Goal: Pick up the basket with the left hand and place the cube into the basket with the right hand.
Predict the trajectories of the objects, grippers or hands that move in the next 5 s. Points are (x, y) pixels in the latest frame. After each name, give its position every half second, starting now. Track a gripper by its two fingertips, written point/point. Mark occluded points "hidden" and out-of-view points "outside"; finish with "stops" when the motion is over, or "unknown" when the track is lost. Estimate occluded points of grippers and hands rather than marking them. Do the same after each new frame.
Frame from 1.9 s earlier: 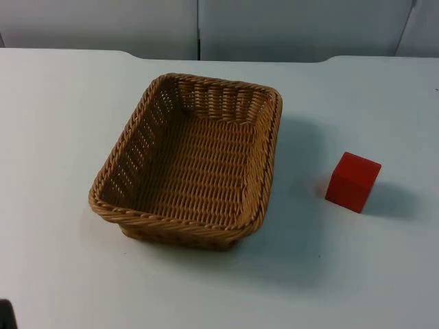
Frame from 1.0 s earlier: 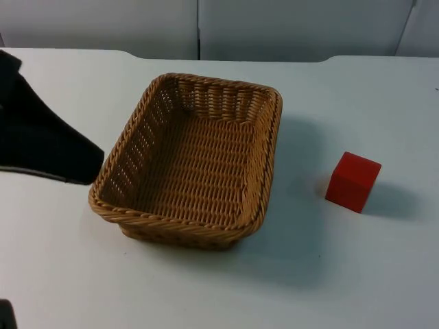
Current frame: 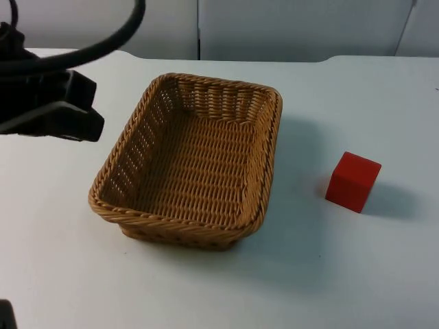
brown wicker basket: (189, 163) (189, 163) (179, 144) (169, 126) (158, 107) (163, 82) (163, 83) (163, 84) (160, 97) (158, 111) (152, 97)
left gripper: (98, 132)/(80, 137) (139, 146)/(91, 149) (123, 139)/(86, 141) (108, 132)/(82, 133) (93, 125)/(78, 125) (93, 99)/(77, 101) (93, 99)/(77, 101) (94, 101)/(78, 102) (92, 112)/(76, 113) (90, 124)/(74, 124) (84, 112)/(69, 113)

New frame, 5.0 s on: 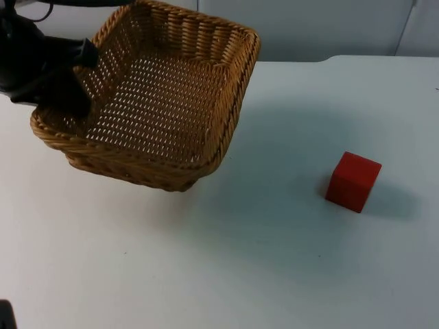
brown wicker basket: (152, 97) (151, 96) (150, 95) (147, 91) (144, 87) (142, 84) stops
left gripper: (84, 112)/(69, 113) (84, 111)/(69, 112) (83, 110)/(68, 111) (80, 106)/(65, 107) (78, 103)/(63, 104) (75, 99)/(60, 100) stops
right gripper: outside outside outside outside outside (340, 116)/(413, 128) (364, 147)/(422, 150) (362, 165)/(418, 163) (343, 176)/(406, 170) (325, 187)/(394, 177) (323, 190)/(385, 182)

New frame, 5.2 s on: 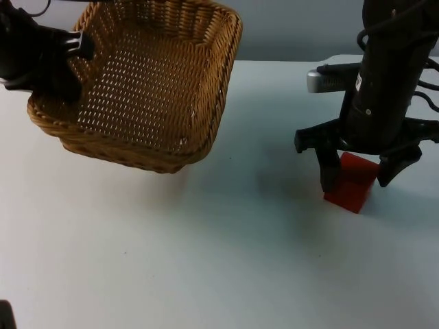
brown wicker basket: (141, 83) (141, 83) (141, 83) (141, 84) (140, 86) (140, 88) (139, 88) (139, 88) (139, 88) (147, 112) (164, 146)
red cube: (352, 183) (368, 54) (260, 3) (201, 19) (189, 50) (179, 75) (178, 76) (178, 76) (178, 76) (187, 101) (204, 135)
left gripper: (75, 98)/(60, 99) (75, 98)/(60, 99) (75, 98)/(60, 99) (75, 98)/(60, 100) (75, 98)/(60, 100) (74, 99)/(60, 100) (73, 99)/(59, 100) (73, 99)/(59, 100) (73, 99)/(59, 100) (83, 122)/(68, 123) (104, 158)/(89, 159)
right gripper: (328, 189)/(382, 184) (342, 64)/(401, 56) outside outside outside (137, 18)/(202, 25) outside outside outside outside outside

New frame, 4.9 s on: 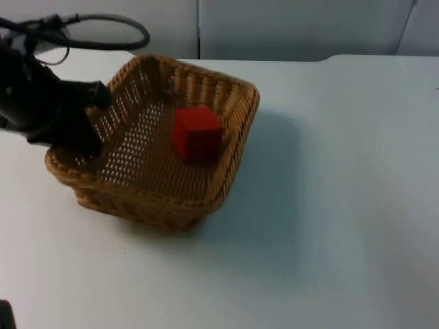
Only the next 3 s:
brown wicker basket: (157, 143) (181, 159) (185, 165) stops
red cube: (198, 134) (219, 144) (222, 152) stops
left gripper: (95, 152)/(81, 153) (129, 167)/(102, 173) (117, 107)/(83, 117) (80, 25)/(64, 32) outside outside outside

